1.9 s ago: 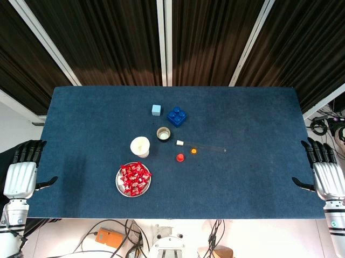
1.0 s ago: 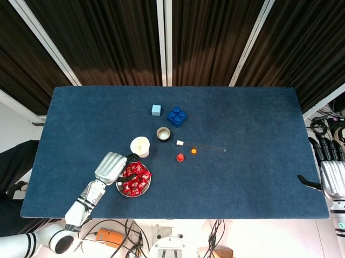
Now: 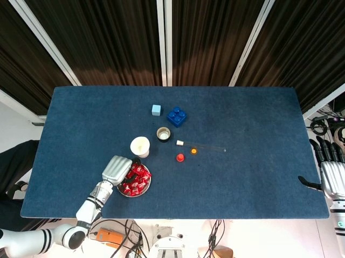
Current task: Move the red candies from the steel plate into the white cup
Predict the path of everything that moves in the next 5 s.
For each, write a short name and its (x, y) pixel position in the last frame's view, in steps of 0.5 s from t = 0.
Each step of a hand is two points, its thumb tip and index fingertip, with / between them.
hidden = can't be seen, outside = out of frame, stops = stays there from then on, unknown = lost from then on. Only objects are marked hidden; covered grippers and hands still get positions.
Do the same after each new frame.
red candy 1: (138, 169) (137, 170) (134, 167) (136, 151) (138, 143) (143, 148) stops
left hand: (136, 176)/(139, 163) (136, 175)/(139, 165) (133, 171)/(135, 162) (135, 156)/(136, 147) (137, 147)/(138, 139) (136, 151)/(139, 132) (132, 162)/(135, 144) (145, 185)/(152, 170) (144, 183)/(152, 169) (143, 180)/(150, 168) (142, 179)/(147, 169)
right hand: (298, 176)/(309, 140) (298, 177)/(308, 140) (298, 177)/(309, 140) (301, 177)/(314, 139) (303, 174)/(316, 135) (302, 173)/(315, 133) (302, 171)/(314, 132) (301, 173)/(314, 134) stops

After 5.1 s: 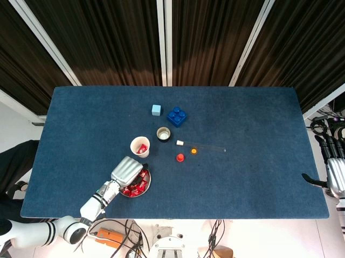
red candy 2: (143, 173) (141, 169) (142, 147) (140, 143) (144, 147) stops
red candy 3: hidden hidden (132, 169) (132, 169) (132, 169) (132, 169) (132, 169) (132, 170) (133, 169) (133, 161) (136, 148)
left hand: (142, 178)/(147, 169) (141, 174)/(144, 164) (141, 151)/(144, 142) (139, 149)/(141, 139) (131, 152)/(135, 136) (125, 173)/(129, 157) (134, 175)/(139, 162) (134, 176)/(138, 163) (136, 174)/(137, 164) (134, 166)/(136, 157) (137, 153)/(139, 144)

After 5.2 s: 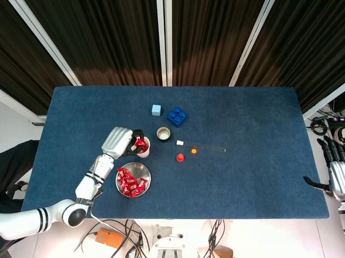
red candy 4: (127, 173) (127, 173) (127, 173) (127, 173) (127, 173) (127, 173) (128, 174) (129, 174) (130, 164) (137, 144) (140, 146)
left hand: (140, 147)/(142, 138) (140, 146)/(142, 139) (138, 146)/(139, 138) (130, 154)/(132, 144) (123, 169)/(126, 158) (125, 177)/(130, 167) (127, 178)/(132, 168) (127, 176)/(132, 169) (129, 168)/(133, 160) (139, 150)/(143, 140) (138, 151)/(143, 137)

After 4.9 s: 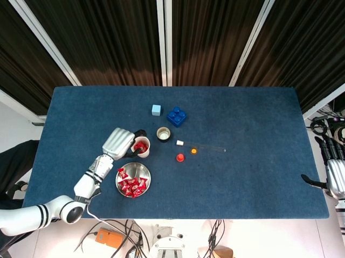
red candy 5: (122, 173) (122, 173) (123, 173) (124, 175) (125, 177) (128, 171) (134, 155) (140, 146) stops
left hand: (141, 149)/(146, 135) (129, 159)/(135, 146) (119, 173)/(126, 162) (122, 178)/(128, 169) (123, 180)/(129, 171) (125, 173)/(131, 165) (130, 158)/(136, 149) (137, 148)/(141, 140) (135, 152)/(141, 140) (131, 169)/(137, 157) (143, 183)/(150, 173)

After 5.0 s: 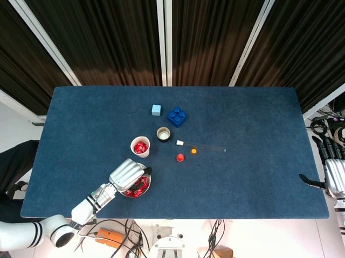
red candy 6: (143, 181) (144, 182) (144, 183) (143, 182) (141, 179) (141, 171) (146, 153) (144, 147) stops
left hand: (143, 183)/(150, 173) (144, 187)/(152, 175) (144, 188)/(150, 177) (144, 188)/(148, 177) (142, 183)/(146, 176) (143, 174)/(146, 168) (147, 156)/(150, 150) (141, 152)/(145, 141) (137, 166)/(141, 152) (135, 186)/(139, 172) (133, 188)/(138, 175)

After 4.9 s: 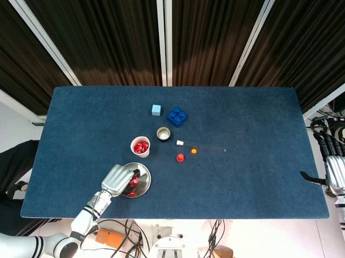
red candy 7: (134, 181) (133, 181) (133, 181) (135, 156) (139, 146) stops
red candy 8: (133, 174) (134, 174) (134, 173) (134, 172) (134, 172) (134, 172) (134, 172) (134, 172) (134, 172) (135, 173) (130, 167)
left hand: (134, 188)/(139, 176) (133, 187)/(135, 174) (133, 185)/(136, 175) (134, 161)/(136, 152) (140, 150)/(143, 141) (136, 151)/(138, 140) (120, 156)/(121, 145) (130, 176)/(134, 165) (134, 180)/(136, 167) (135, 178)/(136, 168) (128, 172)/(131, 163)

